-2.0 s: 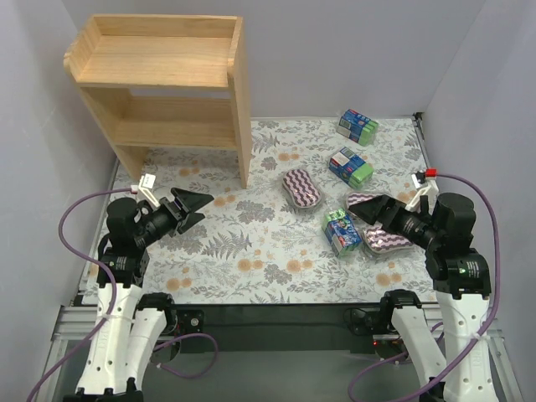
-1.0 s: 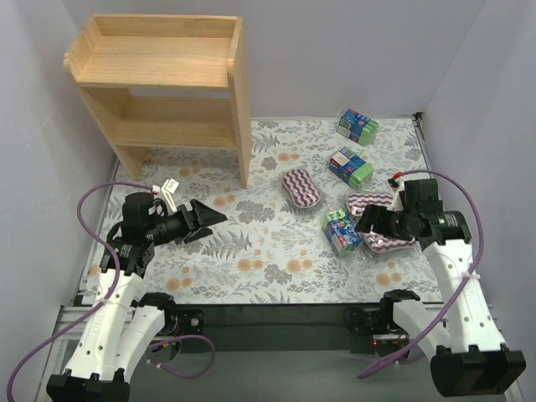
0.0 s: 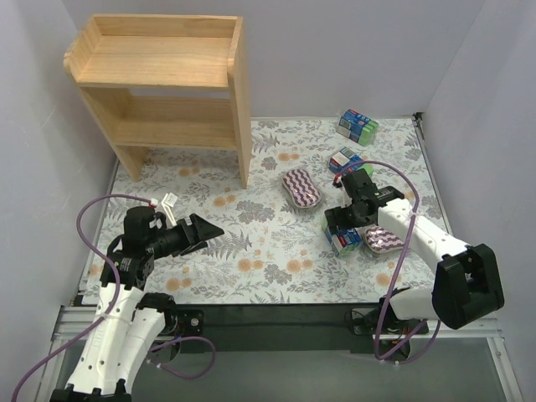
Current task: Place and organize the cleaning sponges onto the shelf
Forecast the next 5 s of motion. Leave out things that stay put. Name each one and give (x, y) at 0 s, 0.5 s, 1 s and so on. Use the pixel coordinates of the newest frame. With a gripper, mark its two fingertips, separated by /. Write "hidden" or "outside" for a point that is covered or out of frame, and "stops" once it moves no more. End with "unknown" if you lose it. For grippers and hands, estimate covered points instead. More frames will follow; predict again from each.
green sponge pack with blue label: (342, 233) (343, 234) (329, 237) (267, 239) (223, 239) (225, 246) (224, 249) (222, 249) (225, 248) (236, 233) (255, 235)
left gripper: (224, 232)/(209, 245) (224, 235)/(207, 248) (218, 233)/(199, 247) (211, 231)/(192, 247) (210, 235)/(191, 251) (210, 235)/(191, 250) (208, 227)/(189, 239) (201, 208)/(183, 221) (198, 213)/(181, 228) (201, 220)/(184, 234) (212, 228)/(198, 244)
right gripper: (331, 234)/(346, 229) (325, 240)/(345, 234) (319, 239)/(340, 239) (257, 241)/(282, 245) (226, 230)/(250, 239) (251, 229)/(277, 235) (245, 250)/(267, 250) (215, 248)/(229, 268) (209, 253)/(226, 267) (226, 239)/(238, 244) (245, 240)/(269, 243)

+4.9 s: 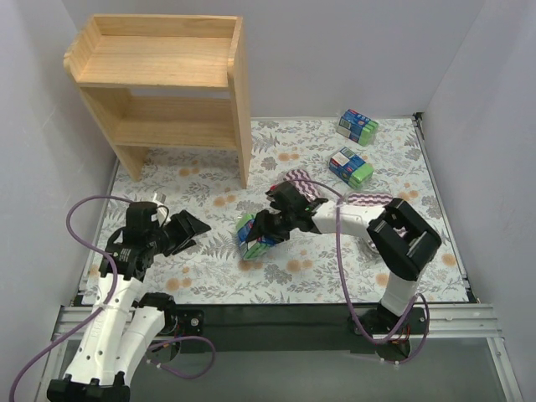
green sponge pack with blue label: (255, 236) (249, 229) (249, 229) (247, 227) (233, 232) (193, 257) (189, 263) (187, 266) (187, 266) (186, 266) (220, 265)
left gripper: (211, 228)/(196, 243) (220, 232)/(209, 249) (238, 229)/(229, 245) (238, 229)/(233, 235) (224, 217)/(220, 221) (193, 183)/(188, 191) (184, 197)/(180, 204) (173, 212)/(168, 219) (166, 221)/(161, 229) (164, 224)/(159, 233) (177, 228)/(170, 238)
right gripper: (246, 241)/(270, 243) (240, 229)/(266, 245) (240, 228)/(267, 245) (240, 225)/(265, 245) (243, 217)/(261, 242) (260, 226)/(270, 242) (226, 245)/(248, 250) (202, 257)/(228, 257) (194, 260)/(213, 263) (190, 263)/(201, 264) (223, 264)/(229, 264)

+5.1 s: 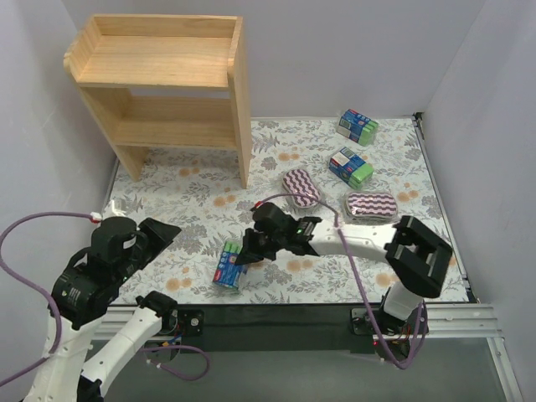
green sponge pack with blue label: (231, 265) (262, 242) (289, 240) (281, 238) (276, 238) (276, 238) (256, 240) (251, 240) (250, 239) (238, 237) (194, 208)
left gripper: (182, 229)/(174, 240) (215, 229)/(207, 238) (214, 232)/(206, 240) (216, 234)/(208, 242) (220, 235)/(211, 243) (226, 235)/(218, 244) (231, 236)/(223, 247) (237, 239)/(228, 253) (243, 248)/(238, 255) (232, 243)/(229, 247) (189, 202)/(187, 207)
right gripper: (234, 264)/(240, 264) (264, 240)/(271, 240) (285, 232)/(292, 233) (260, 229)/(273, 232) (293, 223)/(307, 223) (295, 238)/(302, 237) (267, 246)/(273, 245) (257, 247)/(263, 247) (260, 250)/(266, 250) (275, 252)/(280, 254) (285, 256)/(289, 259)

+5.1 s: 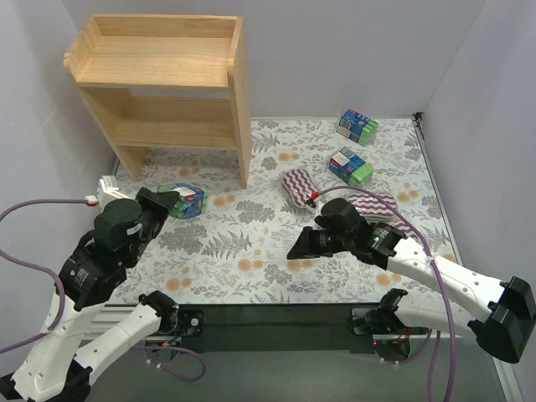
green sponge pack with blue label: (183, 201) (199, 147) (212, 221) (211, 222) (211, 222) (212, 222) (211, 222) (202, 218) (185, 180) (184, 130) (184, 125)
left gripper: (179, 193)/(177, 198) (190, 131)/(190, 137) (198, 137)/(196, 142) (196, 187)/(190, 202) (197, 220)/(188, 238) (200, 224)/(194, 236) (202, 227)/(198, 233) (194, 216)/(191, 220) (179, 167)/(177, 172) (180, 114)/(178, 119) (183, 108)/(181, 112)

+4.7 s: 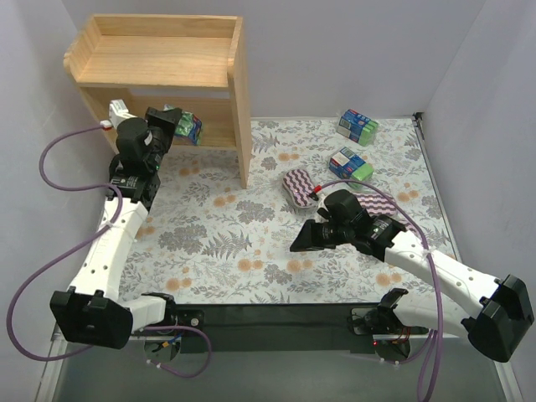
green sponge pack with blue label: (183, 125) (185, 125) (189, 122) (194, 121) (202, 125) (208, 122) (213, 117) stops
left gripper: (182, 109)/(180, 113) (183, 108)/(181, 112) (186, 104)/(184, 109) (190, 108)/(188, 113) (199, 131)/(197, 135) (213, 138)/(211, 142) (223, 135)/(221, 140) (215, 120)/(212, 134) (210, 117)/(207, 136) (200, 118)/(198, 136) (202, 117)/(200, 130)

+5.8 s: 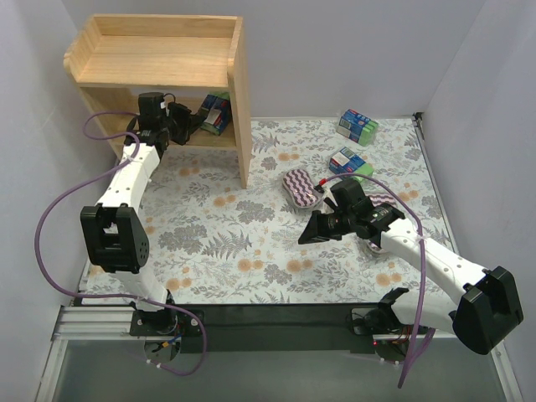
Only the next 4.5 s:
purple zigzag sponge pack: (301, 188) (301, 188) (301, 188) (301, 188) (301, 188) (297, 196) (293, 203) (258, 241) (250, 238) (251, 237)
left gripper: (205, 116)/(203, 121) (215, 118)/(213, 122) (224, 118)/(221, 122) (224, 113)/(219, 134) (216, 157)/(207, 178) (214, 190)/(203, 207) (213, 222)/(198, 237) (219, 237)/(205, 251) (224, 242)/(210, 257) (234, 240)/(220, 255)
right gripper: (298, 243)/(301, 245) (298, 243)/(301, 245) (298, 242)/(302, 244) (297, 232)/(307, 235) (304, 193)/(325, 196) (299, 198)/(318, 202) (293, 204)/(312, 209) (254, 240)/(271, 253) (242, 243)/(257, 258) (251, 248)/(268, 261)

